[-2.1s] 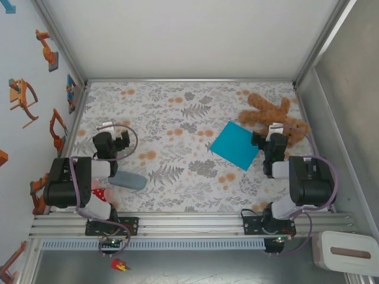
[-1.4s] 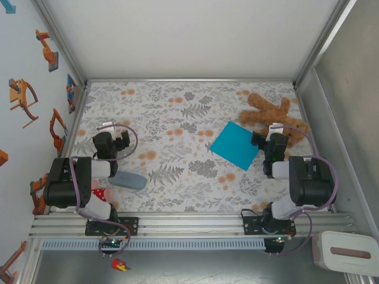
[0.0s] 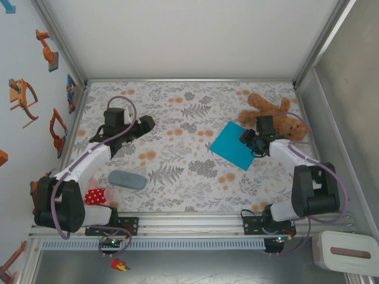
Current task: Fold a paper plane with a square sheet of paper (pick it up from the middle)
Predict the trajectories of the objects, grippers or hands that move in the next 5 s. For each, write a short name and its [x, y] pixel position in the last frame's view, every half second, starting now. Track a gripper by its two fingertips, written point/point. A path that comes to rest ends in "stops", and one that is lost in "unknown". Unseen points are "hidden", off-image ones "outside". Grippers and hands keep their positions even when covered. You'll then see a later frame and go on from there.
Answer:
blue square sheet of paper: [237, 146] [237, 146] [215, 146] [193, 155] [188, 157] [188, 157] [188, 155] [188, 153] [189, 150] [190, 148] [190, 146]
robot's left gripper: [140, 129]/[153, 123] [161, 141]/[170, 136] [161, 137]/[169, 133] [159, 138]/[164, 136] [172, 152]/[173, 152] [172, 157]/[172, 157] [174, 156]/[174, 156] [179, 157]/[179, 157] [185, 151]/[186, 150] [183, 150]/[185, 147] [181, 148]/[185, 145]
robot's right gripper: [243, 138]/[252, 145] [239, 142]/[246, 148] [217, 145]/[225, 148] [190, 154]/[198, 154] [206, 153]/[211, 155] [205, 155]/[208, 156] [204, 155]/[206, 156] [199, 153]/[201, 154] stops

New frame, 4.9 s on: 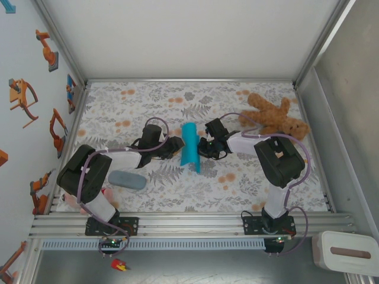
blue square sheet of paper: [190, 146] [184, 149] [179, 153] [180, 150] [180, 148] [177, 148] [175, 150] [172, 147] [175, 133] [177, 130] [176, 129]
robot's left gripper: [181, 149]/[185, 145] [166, 153]/[173, 149] [163, 154]/[172, 150] [170, 153]/[177, 147] [174, 150]/[180, 143] [174, 151]/[181, 142] [172, 153]/[179, 148] [170, 149]/[173, 147] [173, 132]/[175, 130] stops
robot's right gripper: [197, 153]/[198, 154] [197, 153]/[198, 153] [197, 153]/[198, 153] [196, 153]/[197, 153] [192, 151]/[193, 152] [184, 151]/[185, 151] [181, 150]/[182, 150] [190, 141]/[193, 143] [185, 128]/[191, 133] [183, 127]/[187, 131] [184, 127]/[186, 129]

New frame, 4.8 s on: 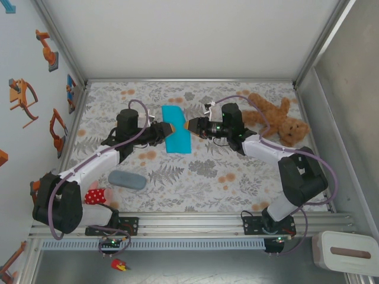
blue square sheet of paper: [176, 130] [176, 129] [180, 133] [188, 139] [196, 146] [196, 151] [197, 150] [198, 151] stops
robot's left gripper: [173, 132]/[175, 130] [172, 132]/[174, 130] [172, 132]/[174, 130] [158, 133]/[169, 126] [145, 138]/[158, 130] [155, 148]/[169, 140] [174, 152]/[185, 148] [186, 149]/[195, 147] [188, 151]/[196, 148] [188, 152]/[194, 150] [188, 151]/[192, 150]
robot's right gripper: [184, 126]/[186, 128] [184, 126]/[186, 129] [184, 126]/[184, 127] [197, 126]/[197, 126] [198, 129]/[198, 129] [190, 142]/[190, 142] [198, 145]/[198, 145] [204, 150]/[204, 150] [205, 150]/[205, 151] [210, 147]/[212, 148] [214, 145]/[216, 147]

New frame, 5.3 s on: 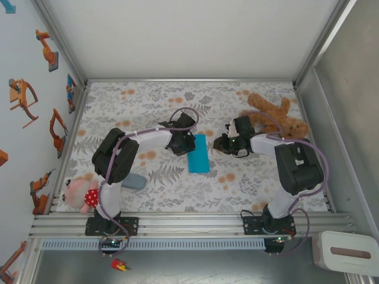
robot's right gripper: [213, 147]/[215, 148] [210, 150]/[212, 151] [204, 155]/[205, 155] [205, 155]/[205, 155] [204, 154]/[205, 155] [204, 153]/[206, 154] [209, 146]/[211, 147] [210, 145]/[212, 147] [211, 146]/[213, 148] [209, 146]/[210, 147] [207, 148]/[208, 149]

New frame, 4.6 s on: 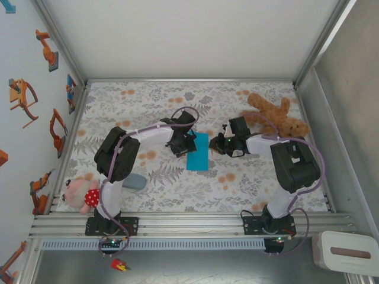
robot's left gripper: [185, 155]/[193, 152] [185, 155]/[193, 153] [185, 155]/[193, 153] [185, 155]/[193, 152] [184, 140]/[193, 137] [200, 147]/[200, 147] [200, 154]/[200, 154] [184, 152]/[184, 152] [200, 147]/[200, 147] [185, 146]/[185, 146] [202, 146]/[202, 146]
robot's right gripper: [209, 146]/[210, 148] [205, 149]/[207, 150] [203, 151]/[204, 152] [205, 153]/[205, 153] stops

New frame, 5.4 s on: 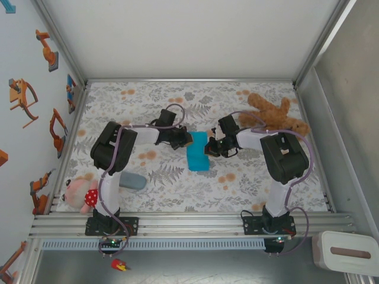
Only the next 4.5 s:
robot's left gripper: [193, 142]/[193, 142] [189, 136]/[189, 136] [192, 137]/[192, 137] [181, 129]/[181, 129] [197, 151]/[197, 151] [194, 156]/[194, 156] [188, 154]/[188, 154] [191, 162]/[191, 162] [192, 158]/[192, 158] [193, 167]/[193, 167]

